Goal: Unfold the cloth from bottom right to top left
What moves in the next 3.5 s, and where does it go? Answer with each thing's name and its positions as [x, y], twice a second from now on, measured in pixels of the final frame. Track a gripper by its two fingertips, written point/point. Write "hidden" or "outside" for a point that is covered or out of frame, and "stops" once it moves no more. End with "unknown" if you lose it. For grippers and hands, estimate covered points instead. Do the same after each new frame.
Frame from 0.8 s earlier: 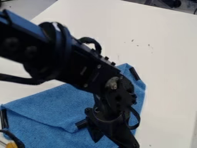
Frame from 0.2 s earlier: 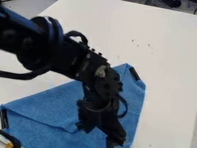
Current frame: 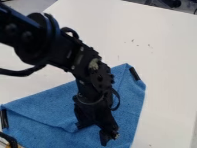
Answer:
blue cloth: [81, 118] [81, 118] [81, 118] [82, 118] [82, 117] [81, 111] [80, 107] [78, 105]
robot gripper: [82, 127]/[104, 146] [78, 120]/[97, 137] [81, 121]/[92, 129] [84, 125]/[89, 128] [82, 103]/[87, 104] [71, 76]/[76, 76] [60, 66]/[65, 66] [53, 62]/[58, 62]

